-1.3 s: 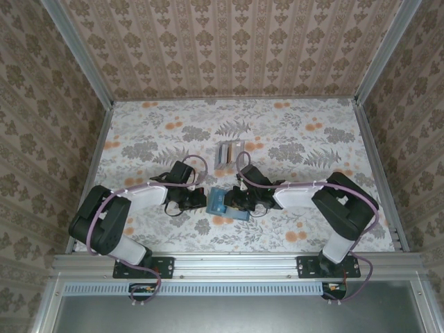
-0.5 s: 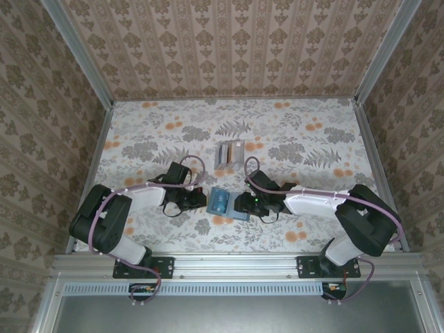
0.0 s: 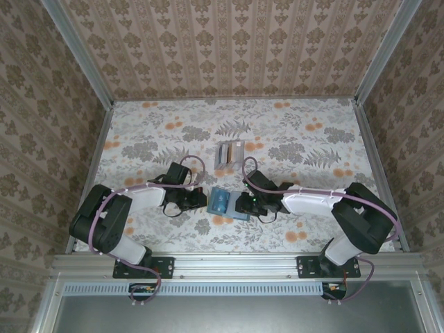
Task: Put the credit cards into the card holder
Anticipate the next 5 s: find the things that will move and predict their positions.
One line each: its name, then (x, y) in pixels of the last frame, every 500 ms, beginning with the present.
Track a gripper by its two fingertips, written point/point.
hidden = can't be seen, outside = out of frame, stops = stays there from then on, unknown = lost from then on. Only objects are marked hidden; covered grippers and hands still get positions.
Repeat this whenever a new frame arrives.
robot's left gripper: (206, 205)/(207, 205) (207, 205)/(207, 205) (207, 205)/(207, 205) (207, 205)/(208, 205) (207, 205)/(210, 204) (207, 205)/(211, 204) (206, 205)/(210, 204) (206, 204)/(211, 204) (206, 205)/(211, 204) (203, 204)/(211, 202) (197, 203)/(205, 201)
robot's right gripper: (237, 209)/(243, 210) (237, 207)/(241, 208) (236, 207)/(242, 208) (230, 204)/(241, 207) (221, 201)/(241, 206) (230, 204)/(252, 207) (228, 207)/(249, 211) (228, 206)/(245, 210) (229, 206)/(244, 210) (229, 204)/(236, 206) (225, 202)/(228, 203)

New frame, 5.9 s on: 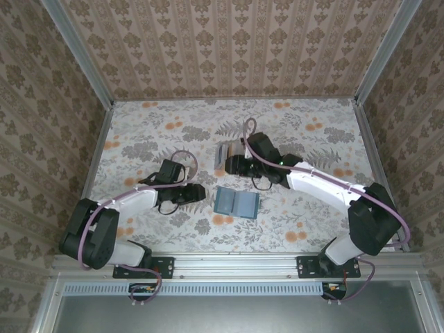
blue credit card: hidden hidden hidden hidden hidden hidden hidden (234, 158) (237, 178) (240, 199) (239, 203)
clear plastic card rack: (230, 154) (229, 154) (229, 155) (228, 155) (226, 155) (223, 155) (221, 155) stops
robot's left gripper: (195, 198)/(204, 196) (182, 193)/(201, 190) (169, 192)/(191, 188) (168, 193)/(190, 189) (170, 194)/(192, 188) (173, 195)/(194, 189) (174, 195)/(195, 189) (177, 195)/(197, 190) (199, 200)/(215, 200) (209, 202)/(216, 202) (211, 204)/(215, 204)
robot's right gripper: (227, 166)/(237, 168) (226, 157)/(245, 156) (219, 155)/(238, 155) (216, 154)/(232, 155) (219, 154)/(228, 155) (221, 154)/(225, 154) (225, 154)/(226, 154) (237, 160)/(237, 160) (249, 196)/(249, 196) (245, 203)/(246, 203) (246, 206)/(246, 206)

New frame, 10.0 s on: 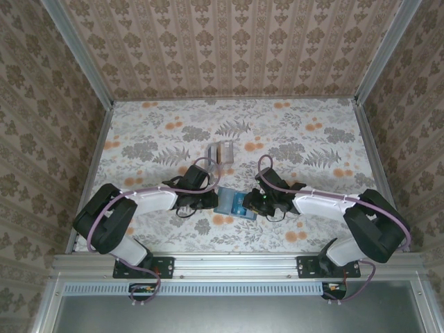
blue credit card: (240, 204) (236, 202) (233, 202) (231, 202) (231, 202) (230, 201) (228, 200) (228, 200) (231, 199) (234, 199) (237, 201)
robot's right gripper: (244, 206)/(250, 209) (239, 205)/(245, 208) (238, 205)/(243, 207) (240, 206)/(240, 206) (236, 206)/(240, 208) (236, 206)/(238, 207) (233, 205)/(235, 206) (231, 204)/(234, 206) (232, 202)/(232, 202) (244, 204)/(244, 204) (245, 206)/(245, 206)

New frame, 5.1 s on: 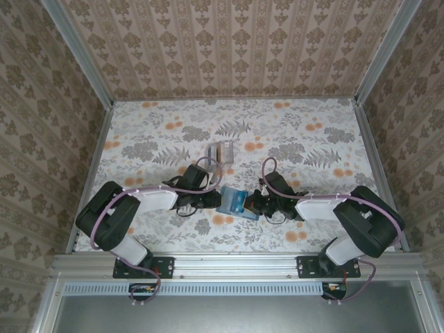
robot's right gripper: (244, 206)/(244, 206) (242, 206)/(242, 207) (237, 205)/(238, 206) (233, 204)/(235, 205) (236, 204)/(244, 208) (244, 204)/(255, 208) (240, 205)/(249, 209) (243, 205)/(249, 208) (244, 205)/(251, 208) (240, 201)/(244, 203) (232, 202)/(236, 203)

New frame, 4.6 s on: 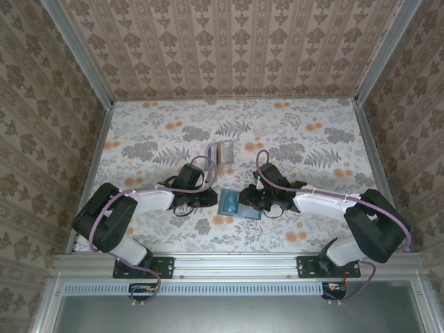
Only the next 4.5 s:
robot's left gripper: (214, 201)/(216, 200) (210, 198)/(213, 198) (210, 198)/(213, 198) (192, 183)/(201, 181) (169, 182)/(186, 176) (165, 185)/(183, 179) (168, 187)/(185, 182) (169, 189)/(186, 183) stops
robot's right gripper: (239, 201)/(243, 203) (231, 202)/(235, 204) (225, 199)/(237, 204) (222, 175)/(236, 177) (211, 152)/(227, 153) (211, 154)/(227, 155) (209, 154)/(221, 156) (210, 152)/(222, 155) (211, 152)/(219, 155) (213, 153)/(217, 154)

